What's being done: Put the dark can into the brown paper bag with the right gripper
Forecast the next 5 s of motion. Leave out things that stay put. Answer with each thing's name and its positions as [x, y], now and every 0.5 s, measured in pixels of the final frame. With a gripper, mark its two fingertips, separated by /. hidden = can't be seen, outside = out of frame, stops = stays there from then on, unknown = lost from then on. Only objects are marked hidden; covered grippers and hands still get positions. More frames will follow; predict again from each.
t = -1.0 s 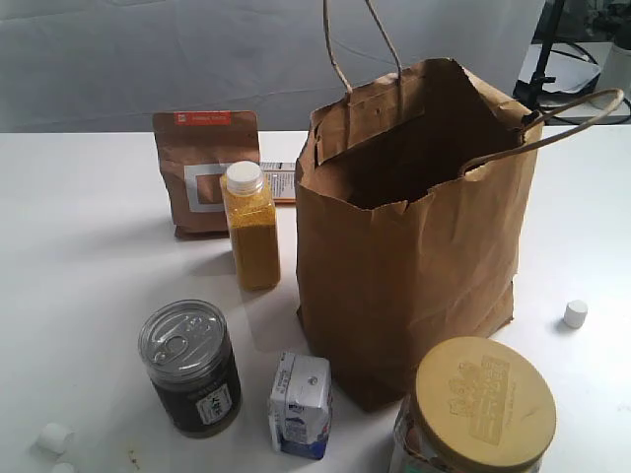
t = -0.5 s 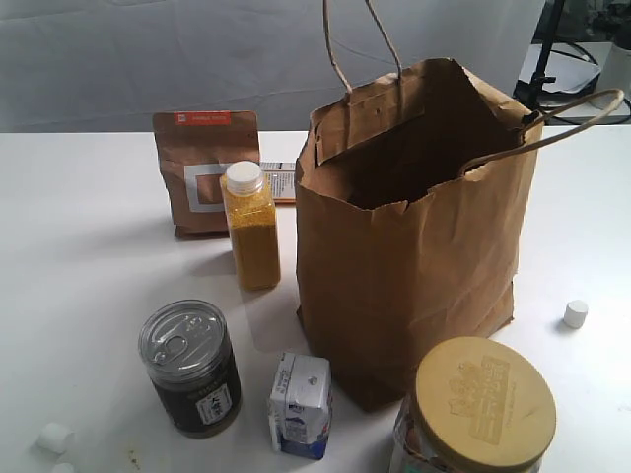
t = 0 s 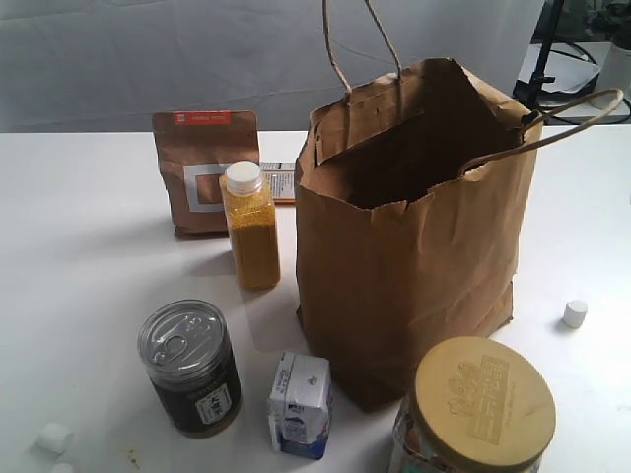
dark can with silver lid: [190, 368] [190, 368] [190, 368] [190, 368] [196, 366] [162, 335] [71, 205] [323, 45] [467, 10] [390, 161] hidden
robot's right gripper: outside [409, 193]/[409, 193] [177, 255]/[183, 253] [115, 326]/[219, 287] [146, 367]/[237, 328] [131, 345]/[216, 313] [0, 182]/[134, 157] outside outside [342, 126]/[423, 108] [318, 122]/[429, 96]

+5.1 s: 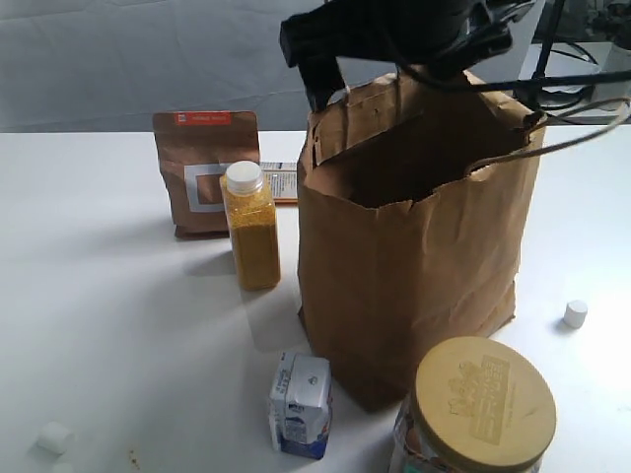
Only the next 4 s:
robot's right gripper: [319, 106]/[430, 81] outside outside outside outside stops

